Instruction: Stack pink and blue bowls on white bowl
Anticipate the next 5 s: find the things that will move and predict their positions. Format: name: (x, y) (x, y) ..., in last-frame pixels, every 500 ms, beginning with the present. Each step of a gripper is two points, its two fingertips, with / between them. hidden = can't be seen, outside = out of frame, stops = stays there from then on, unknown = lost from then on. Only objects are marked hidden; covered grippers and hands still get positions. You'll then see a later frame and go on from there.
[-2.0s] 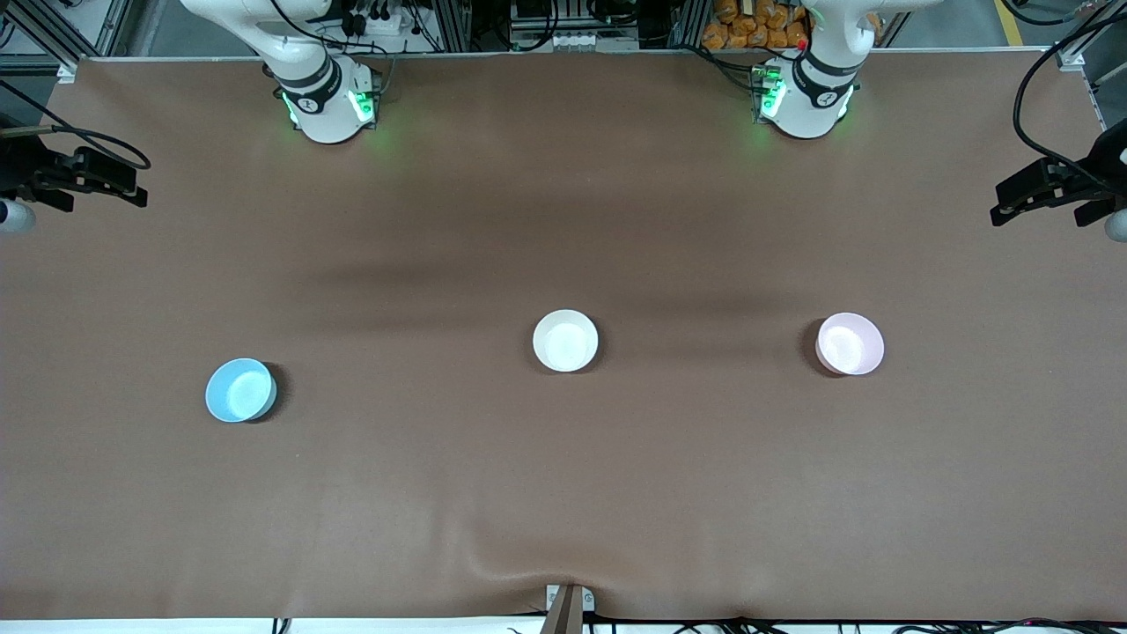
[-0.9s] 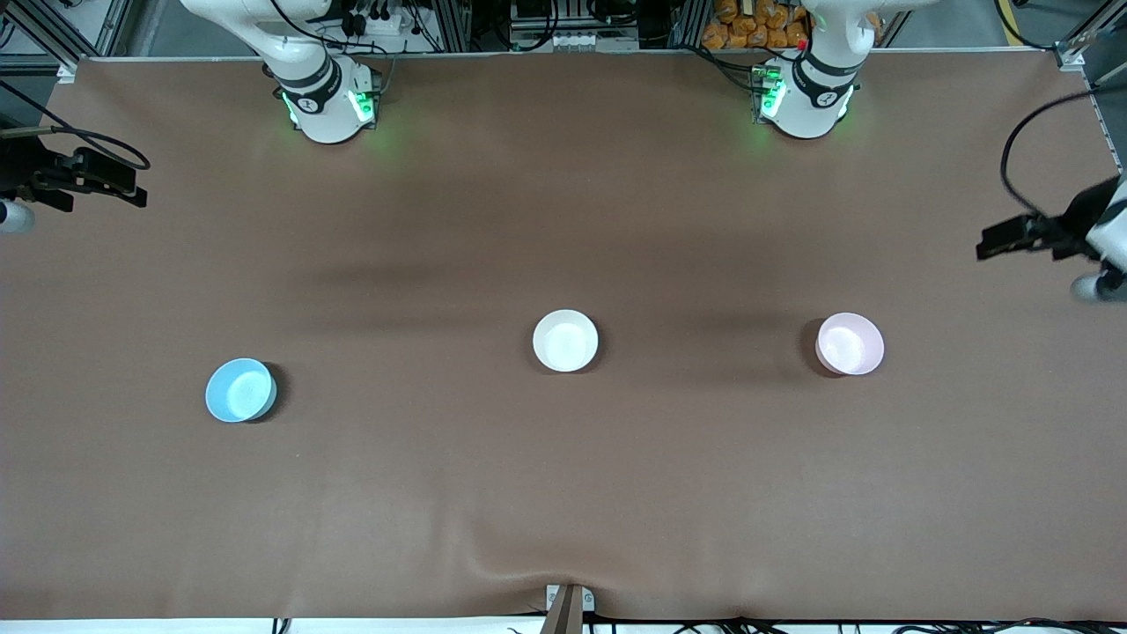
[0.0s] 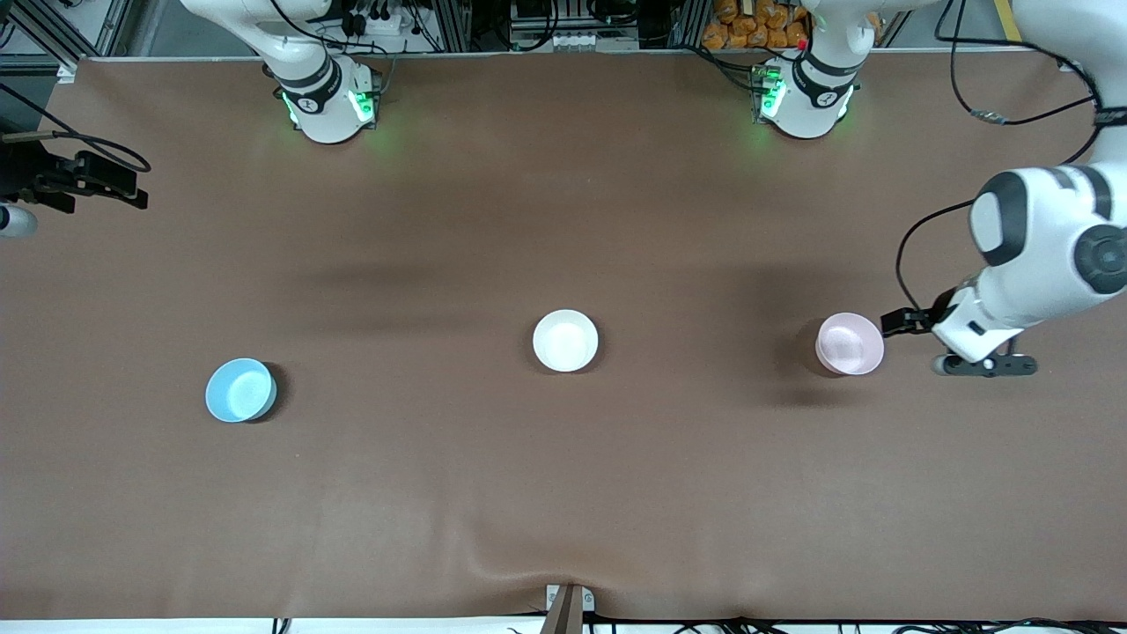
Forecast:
pink bowl: (849, 343) (849, 343) (849, 344) (844, 353) (766, 352) (677, 350) (591, 348) (573, 341) stops
blue bowl: (241, 389) (241, 389) (241, 389) (241, 389) (241, 389) (241, 389) (241, 389) (245, 395) (258, 399) (283, 402) (342, 394)
robot's left gripper: (889, 333)/(941, 333) (863, 347)/(908, 349) (873, 351)/(895, 354) (878, 357)/(879, 358) (848, 377)/(850, 377) (725, 368)/(726, 368) (619, 345)/(621, 345) (601, 339)/(602, 339) (595, 331)/(596, 330) (594, 336)/(599, 336) (585, 352)/(623, 349)
robot's right gripper: (76, 205)/(143, 201) (95, 244)/(157, 242) (106, 326)/(163, 328) (151, 386)/(203, 386) (183, 398)/(231, 397) (178, 390)/(224, 388) (191, 389)/(230, 387) (223, 392)/(226, 392) (214, 408)/(215, 408) (229, 412)/(230, 412) (327, 393)/(328, 393)

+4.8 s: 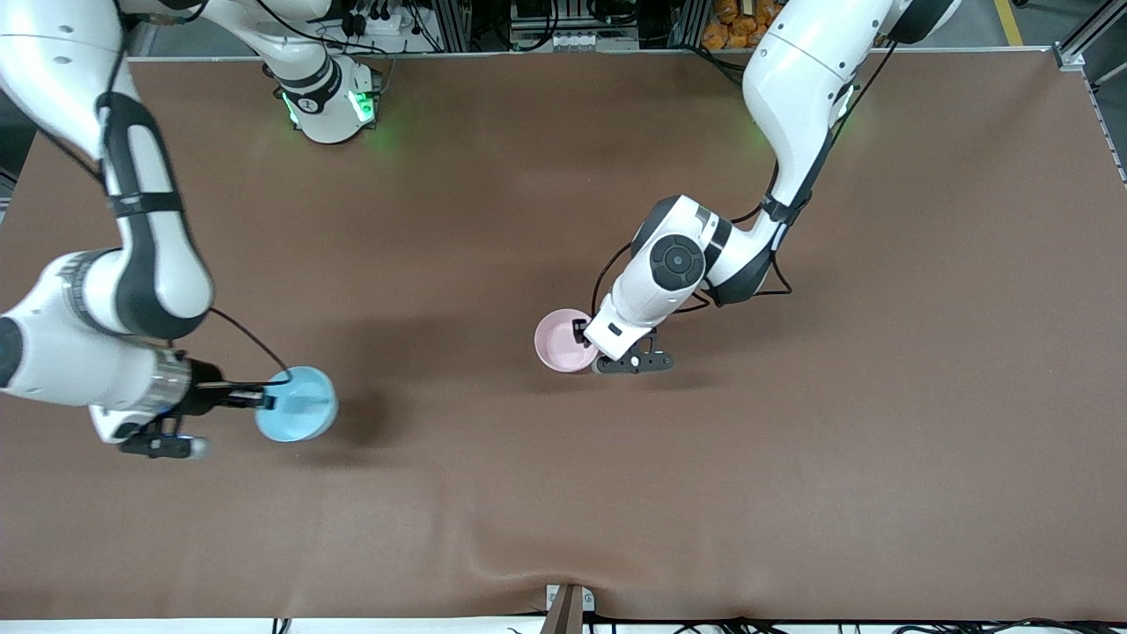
blue bowl: (296, 403) (390, 385) (458, 367) (506, 351) (555, 334) (573, 330) stops
robot's left gripper: (586, 343)/(609, 341) (628, 368)/(678, 363) (738, 381)/(792, 379) (818, 346)/(876, 346) (879, 260)/(948, 258) (928, 194)/(1004, 192) (985, 219)/(1064, 222) (1003, 220)/(1081, 220) stops
robot's right gripper: (269, 403)/(271, 403) (382, 377)/(383, 377) (444, 356)/(446, 356) (526, 322)/(527, 322) (541, 317)/(542, 317) (547, 320)/(548, 321) (544, 324)/(545, 324) (536, 322)/(552, 327) (454, 329)/(501, 341) (262, 354)/(309, 357) (158, 309)/(213, 303)

